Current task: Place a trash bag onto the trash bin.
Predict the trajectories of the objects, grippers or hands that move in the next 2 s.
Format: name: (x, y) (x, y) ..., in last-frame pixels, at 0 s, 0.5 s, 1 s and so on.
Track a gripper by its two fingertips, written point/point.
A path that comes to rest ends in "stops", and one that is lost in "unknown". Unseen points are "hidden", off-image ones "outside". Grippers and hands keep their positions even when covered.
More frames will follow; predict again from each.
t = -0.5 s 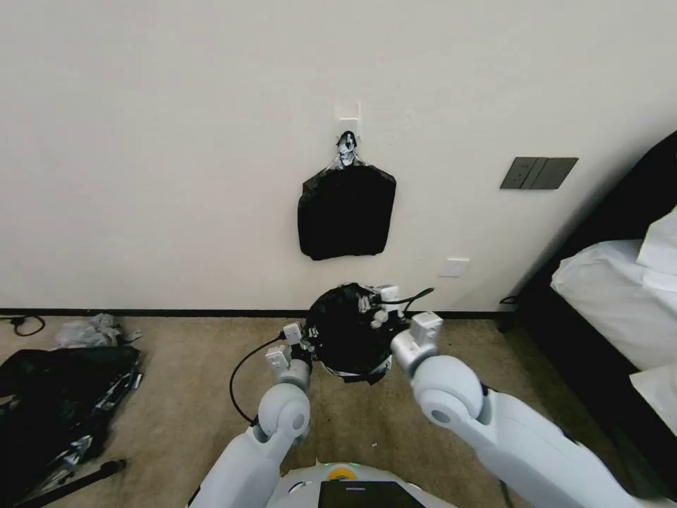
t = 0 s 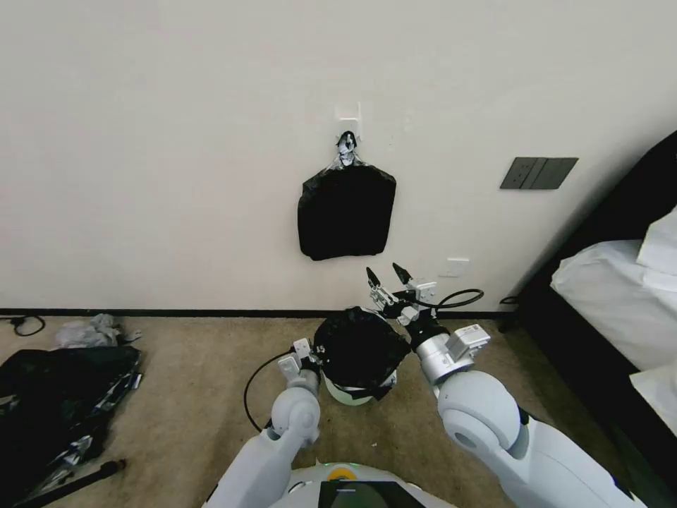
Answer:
robot's left gripper: (319, 341)/(321, 340) (317, 351)/(327, 347) (300, 338)/(327, 331) (229, 310)/(266, 314) (226, 328)/(267, 330)
robot's right gripper: (392, 266)/(369, 269) (406, 263)/(365, 268) (406, 263)/(367, 268) (462, 304)/(423, 307) (495, 334)/(451, 332)

